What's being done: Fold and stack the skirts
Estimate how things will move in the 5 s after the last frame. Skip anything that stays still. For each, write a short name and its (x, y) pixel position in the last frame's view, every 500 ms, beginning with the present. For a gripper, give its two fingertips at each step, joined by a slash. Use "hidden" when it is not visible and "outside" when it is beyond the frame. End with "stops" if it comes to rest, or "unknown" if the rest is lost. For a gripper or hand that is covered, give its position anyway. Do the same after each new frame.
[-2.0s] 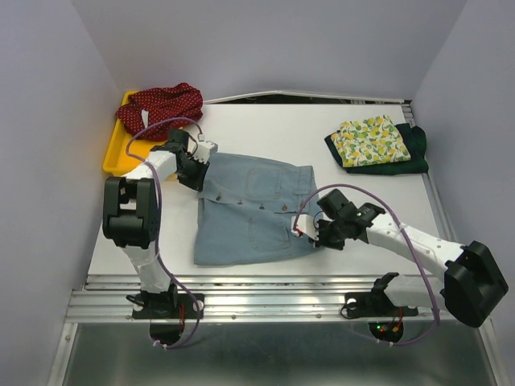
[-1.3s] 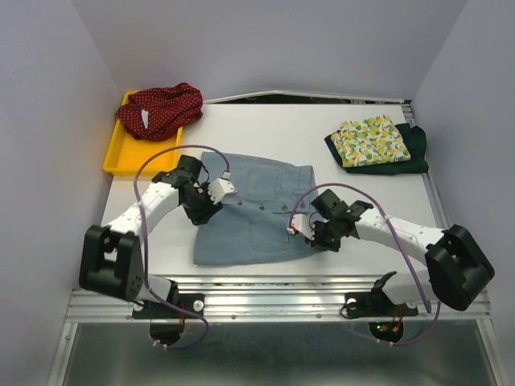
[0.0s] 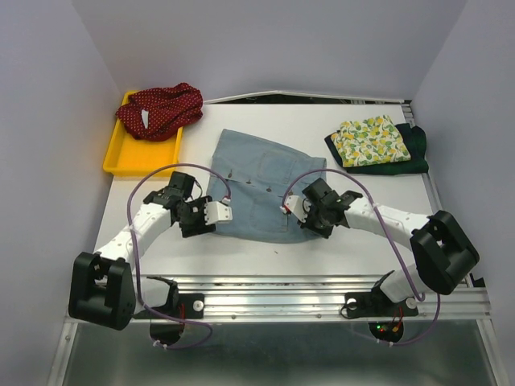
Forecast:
blue denim skirt: (262, 191) (262, 191) (257, 170) (255, 158) (253, 149) (257, 133) (259, 146) (259, 182) (255, 187) (253, 186) (258, 183)
robot's left gripper: (199, 216)/(200, 232) (204, 223)/(204, 237) (192, 182)/(192, 182) (178, 148)/(178, 148) (180, 90)/(180, 90) (174, 51)/(174, 51) (193, 194)/(193, 194) (190, 223)/(190, 223) (191, 187)/(191, 187) (205, 142)/(205, 142) (215, 133)/(224, 143)
robot's right gripper: (316, 233)/(316, 233) (317, 232)/(317, 232) (320, 195)/(320, 195) (330, 140)/(330, 140) (320, 101)/(320, 101) (326, 55)/(326, 55) (320, 175)/(320, 175) (329, 217)/(329, 217) (326, 216)/(326, 216) (323, 193)/(323, 193) (323, 197)/(332, 190)

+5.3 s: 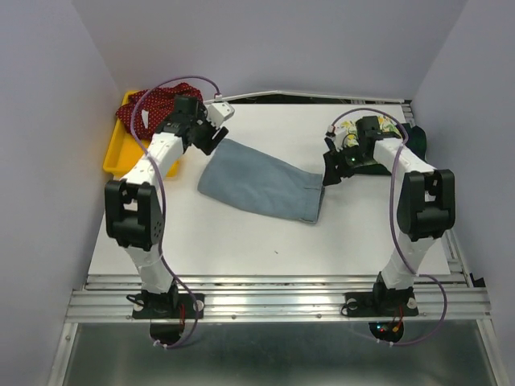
blue denim skirt: (261, 182) (261, 182) (261, 182) (256, 179) (253, 176) stops
robot's left gripper: (204, 133)/(217, 146) (208, 179)/(218, 189) (212, 185)/(217, 189) (210, 128)/(220, 138) (238, 175)/(244, 189) (264, 196)/(268, 215) (266, 201)/(269, 220) (268, 203)/(270, 223) (272, 204)/(274, 225) (268, 202)/(270, 217) (266, 213)/(266, 213)
robot's right gripper: (323, 185)/(334, 178) (316, 181)/(325, 179) (316, 198)/(316, 198) (293, 217)/(298, 214) (298, 195)/(302, 195) (295, 212)/(299, 215) (289, 218)/(294, 222) (289, 220)/(290, 220) stops

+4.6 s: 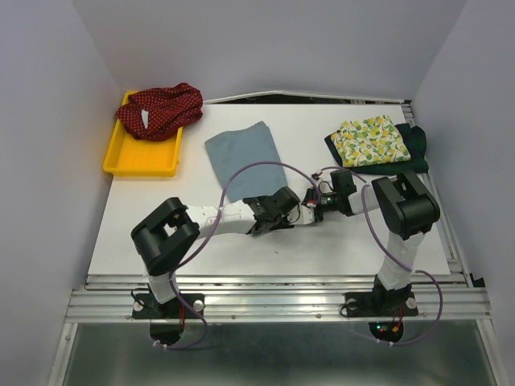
blue denim skirt: (250, 175) (249, 175) (249, 177) (249, 180) (251, 183) (252, 185) (251, 186) (251, 186) (250, 185) (250, 185) (252, 192)
robot's left gripper: (268, 202)/(270, 218) (266, 213)/(266, 213) (261, 215)/(261, 215) (264, 209)/(265, 230) (262, 210)/(264, 222) (260, 201)/(264, 224) (245, 195)/(254, 221) (254, 219)/(261, 245) (257, 226)/(263, 252) (258, 229)/(261, 240) (257, 237)/(257, 237)
robot's right gripper: (289, 219)/(289, 219) (289, 219)/(289, 219) (289, 219)/(289, 219) (289, 219)/(290, 220) (293, 222)/(293, 222) (292, 211)/(298, 213) (282, 216)/(292, 223) (282, 228)/(283, 229) (276, 219)/(277, 221) (275, 215)/(276, 217) (279, 197)/(285, 207)

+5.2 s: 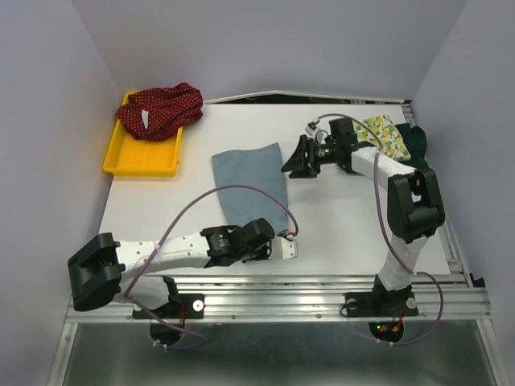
blue denim skirt: (253, 195) (259, 209) (262, 217) (260, 223) (259, 219) (258, 218) (258, 219) (259, 217) (259, 216) (259, 216) (255, 203)
robot's left gripper: (259, 244)/(259, 244) (263, 259)/(263, 259) (265, 241)/(265, 241) (261, 206)/(261, 206) (252, 191)/(252, 191) (252, 192)/(252, 192) (252, 197)/(252, 197) (251, 191)/(251, 195) (242, 160)/(246, 168) (245, 193)/(250, 197) (238, 196)/(242, 196)
robot's right gripper: (281, 170)/(288, 176) (268, 152)/(277, 150) (258, 183)/(262, 180) (257, 198)/(259, 196) (257, 199)/(259, 197) (258, 199)/(259, 198) (258, 196)/(259, 195) (272, 178)/(276, 178) (290, 154)/(297, 153) (270, 200)/(275, 201) (273, 199)/(280, 202)

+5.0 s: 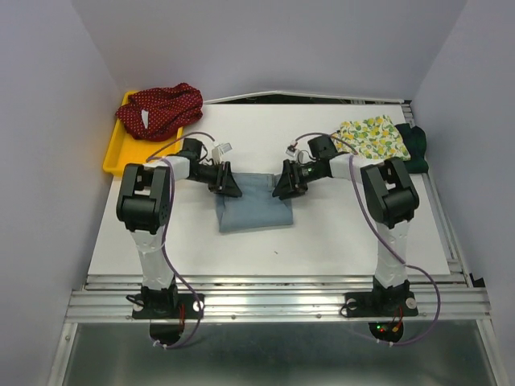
blue denim skirt: (254, 202) (249, 196) (250, 197) (250, 196) (249, 196) (249, 196) (248, 194) (249, 193) (250, 192) (251, 191) (263, 182)
robot's left gripper: (237, 194)/(241, 193) (233, 188)/(238, 191) (237, 217)/(241, 216) (235, 181)/(242, 190) (264, 213)/(266, 226) (268, 218)/(269, 227) (265, 210)/(265, 210) (267, 215)/(267, 215) (271, 210)/(271, 210) (274, 208)/(274, 208) (261, 177)/(271, 193)
robot's right gripper: (273, 195)/(280, 198) (270, 185)/(276, 186) (268, 218)/(273, 221) (273, 190)/(286, 187) (291, 202)/(309, 207) (292, 204)/(308, 213) (285, 203)/(296, 215) (272, 197)/(281, 210) (269, 190)/(278, 204) (271, 189)/(277, 197) (281, 180)/(283, 180)

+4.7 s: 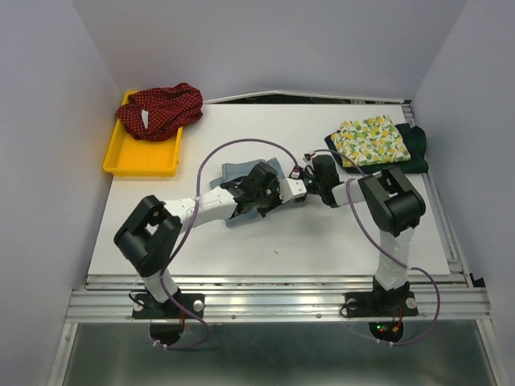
blue denim skirt: (252, 191) (270, 176) (293, 158) (323, 133) (335, 121) (347, 114) (362, 122) (375, 132) stops
robot's left gripper: (275, 203)/(277, 207) (241, 148)/(257, 166) (234, 154)/(251, 173) (236, 157)/(254, 175) (238, 159)/(255, 177) (238, 159)/(256, 178) (239, 162)/(256, 180) (238, 168)/(255, 186) (236, 169)/(253, 186) (215, 141)/(238, 157) (203, 148)/(227, 160)
robot's right gripper: (274, 190)/(278, 193) (290, 171)/(292, 171) (314, 151)/(316, 151) (339, 130)/(341, 129) (350, 115)/(352, 114) (359, 107)/(360, 107) (382, 113)/(384, 113) (396, 134)/(397, 134) (393, 141)/(404, 144) (400, 126)/(422, 127) (321, 153)/(340, 146)

